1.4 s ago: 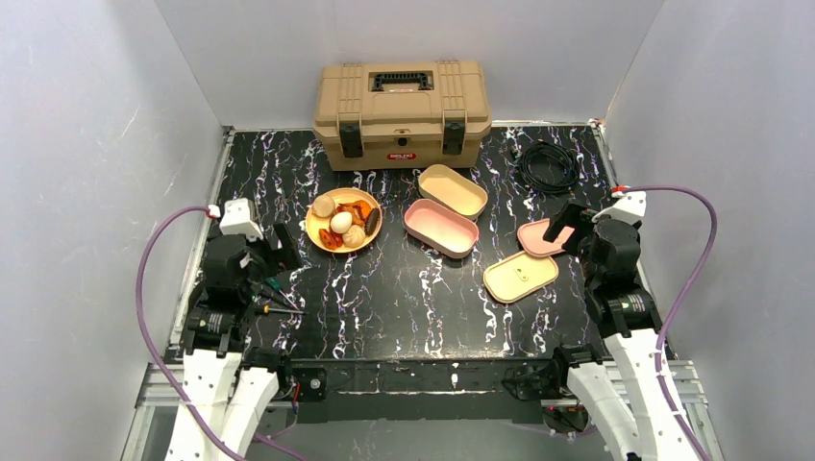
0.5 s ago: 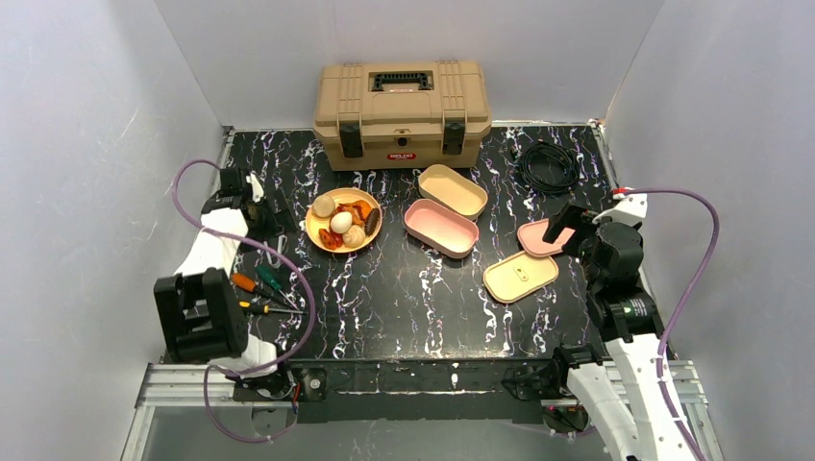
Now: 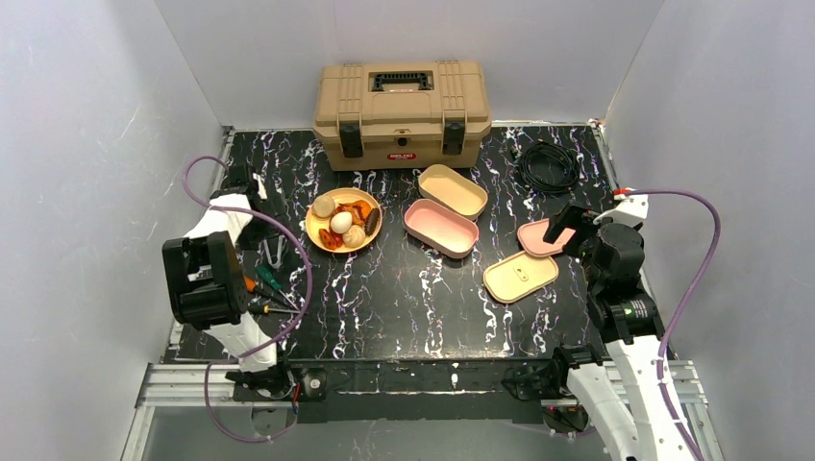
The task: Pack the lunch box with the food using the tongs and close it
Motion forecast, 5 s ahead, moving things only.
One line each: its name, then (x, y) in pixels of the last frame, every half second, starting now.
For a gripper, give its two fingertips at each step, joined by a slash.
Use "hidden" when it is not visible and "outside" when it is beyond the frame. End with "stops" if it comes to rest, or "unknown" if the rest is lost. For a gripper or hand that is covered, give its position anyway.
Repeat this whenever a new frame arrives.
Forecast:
metal tongs: (271, 242) (270, 239) (270, 235) (269, 232) (288, 230) (303, 228) (308, 228) (311, 230) (311, 227) (307, 223) (350, 228)
round tan bun: (323, 206) (323, 206) (323, 206) (323, 206) (323, 206) (323, 206) (323, 206) (323, 206) (325, 205) (322, 196) (378, 203)
robot's left gripper: (258, 248)/(285, 238) (262, 246)/(282, 241) (266, 239)/(281, 237) (263, 232)/(278, 229) (276, 234)/(292, 232) (287, 234)/(305, 233) (295, 236)/(312, 235) (297, 238)/(314, 237) (298, 236)/(313, 235) (295, 231)/(310, 230) (329, 228)/(343, 232)

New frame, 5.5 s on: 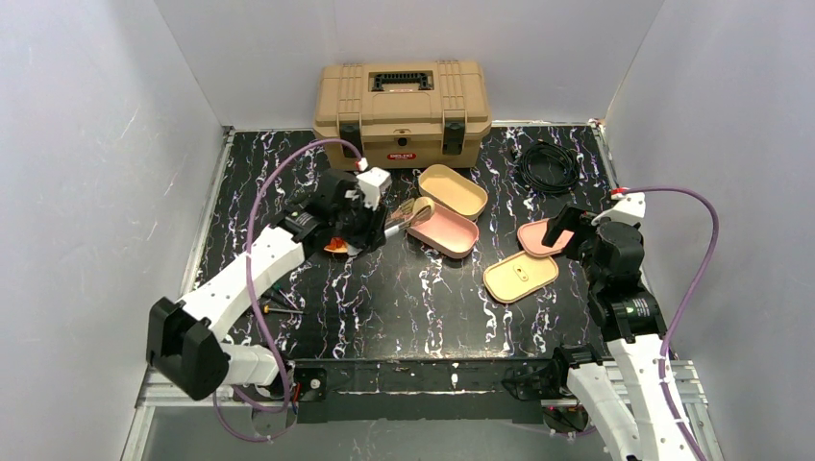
metal tongs: (391, 228) (399, 227) (399, 228) (399, 228) (395, 227) (376, 229) (349, 233) (328, 236) stops
robot's left gripper: (371, 233)/(384, 240) (376, 229)/(390, 236) (377, 231)/(391, 238) (377, 231)/(391, 238) (378, 229)/(392, 237) (365, 219)/(382, 227) (317, 240)/(337, 245) (306, 240)/(326, 243) stops

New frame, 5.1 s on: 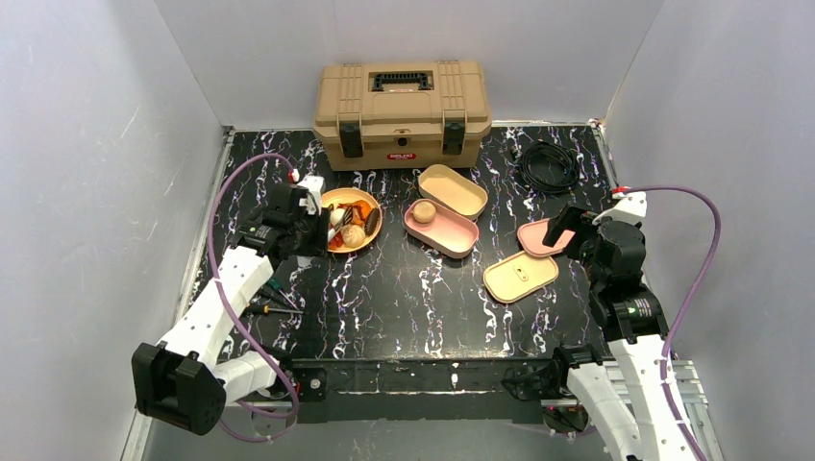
metal tongs: (326, 236) (327, 235) (346, 233) (407, 231) (424, 234) (423, 236) (409, 233) (378, 228) (350, 227) (337, 228) (329, 226)
white egg: (339, 216) (340, 215) (365, 210) (429, 215) (443, 225) (442, 227) (444, 226) (447, 226) (444, 225) stops
robot's left gripper: (309, 243)/(324, 245) (309, 242)/(324, 244) (331, 239)/(346, 243) (392, 232)/(406, 238) (406, 237)/(419, 243) (405, 237)/(420, 244) (405, 234)/(419, 240) (381, 218)/(395, 225) (331, 236)/(346, 238) (322, 233)/(337, 235) (315, 233)/(329, 233)

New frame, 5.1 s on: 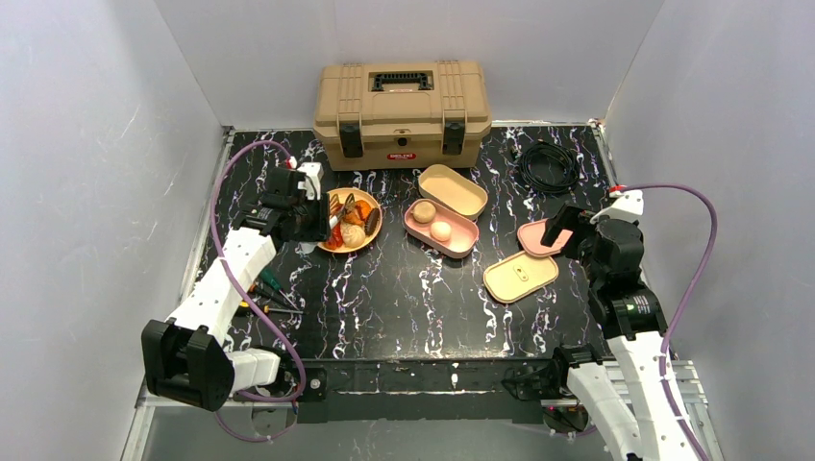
metal tongs: (327, 225) (325, 228) (324, 230) (324, 232) (321, 232) (316, 230) (312, 228) (309, 235) (308, 250) (312, 257) (313, 256)
robot's left gripper: (314, 232)/(328, 233) (309, 235)/(324, 236) (308, 235)/(322, 236) (306, 238)/(320, 238) (308, 245)/(322, 245) (307, 248)/(321, 247) (302, 244)/(317, 244) (300, 244)/(315, 243) (294, 261)/(309, 257) (307, 267)/(320, 262) (306, 268)/(320, 264)

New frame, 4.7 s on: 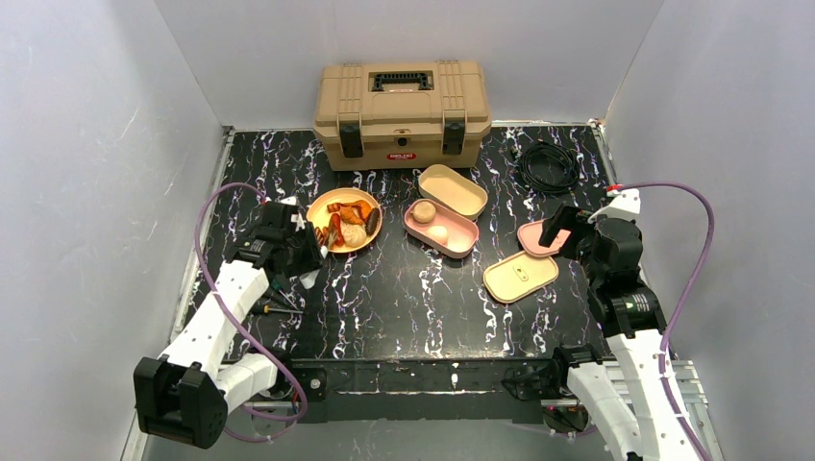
orange chicken wing: (326, 239) (326, 239) (326, 239) (326, 239) (326, 239) (326, 238) (324, 238) (323, 237) (322, 235) (321, 231) (328, 222)

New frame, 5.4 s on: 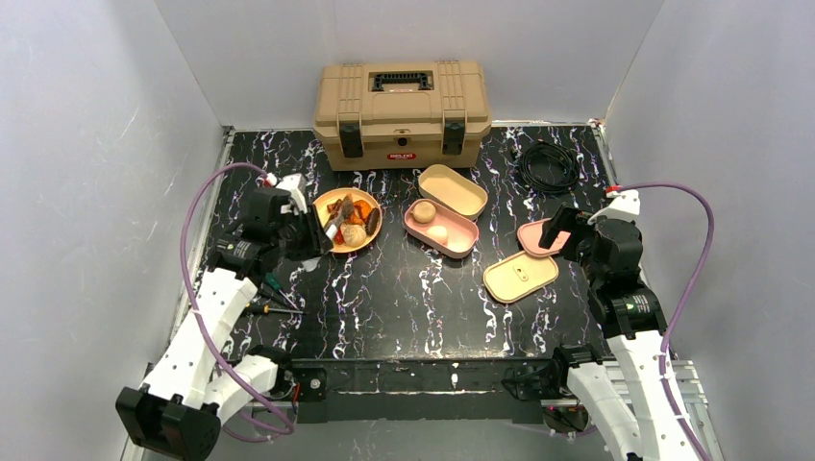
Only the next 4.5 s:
metal tongs: (327, 234) (388, 219) (414, 209) (422, 200) (424, 199) (419, 195) (367, 218) (331, 236) (324, 237) (322, 237)
orange chicken wing: (343, 210) (405, 201) (429, 191) (435, 182) (439, 181) (446, 186) stops
robot's left gripper: (321, 245)/(331, 243) (382, 224)/(393, 223) (412, 211)/(422, 210) (419, 203)/(429, 202) (419, 202)/(429, 200) (418, 199)/(429, 198) (357, 214)/(371, 215) (317, 249)/(330, 249) (308, 247)/(323, 247) (307, 250)/(325, 249)

